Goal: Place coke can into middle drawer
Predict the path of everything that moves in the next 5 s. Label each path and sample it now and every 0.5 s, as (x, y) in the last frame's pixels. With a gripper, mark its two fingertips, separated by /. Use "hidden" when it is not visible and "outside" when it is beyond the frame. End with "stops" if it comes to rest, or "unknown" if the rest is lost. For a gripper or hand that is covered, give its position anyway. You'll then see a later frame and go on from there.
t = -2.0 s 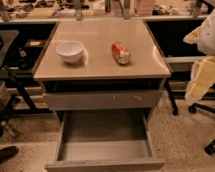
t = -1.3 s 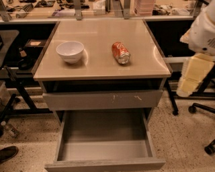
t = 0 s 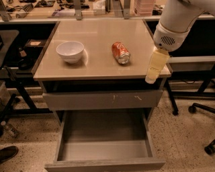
robot gripper: (149, 82)/(158, 39) (129, 77)/(140, 37) (122, 75)/(133, 37) (117, 70)/(132, 35) (110, 60)/(131, 33) (106, 53)/(133, 33) (107, 54)/(134, 36) (107, 56)/(133, 38) (107, 57)/(132, 41) (107, 59)/(130, 44) (107, 61)/(129, 47)

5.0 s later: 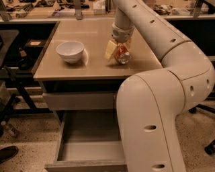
red coke can: (121, 53) (120, 55) (120, 55) (119, 56) (122, 57) (128, 62) (135, 67) (137, 76) (139, 85) (140, 94) (139, 104)
robot gripper: (107, 61)/(129, 47) (112, 60)/(124, 50) (112, 60)/(124, 50) (111, 61)/(123, 50) (115, 62)/(127, 52) (120, 67)/(133, 56) (125, 71)/(138, 60) (127, 80)/(140, 70) (128, 89)/(142, 79) (129, 99)/(143, 88) (128, 108)/(142, 98)

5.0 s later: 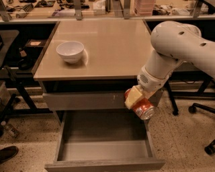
red coke can: (139, 104) (137, 116) (134, 125) (132, 132) (129, 135) (119, 139) (111, 140) (110, 142) (106, 145) (103, 147) (102, 145)
robot gripper: (128, 108)/(142, 98) (125, 118)/(140, 110) (124, 127)/(138, 120) (122, 133)/(137, 127) (120, 136)/(135, 131) (110, 138)/(126, 137) (102, 140)/(118, 139) (101, 141)/(117, 140) (98, 143)/(113, 143) (95, 144)/(110, 145) (95, 143)/(109, 144)

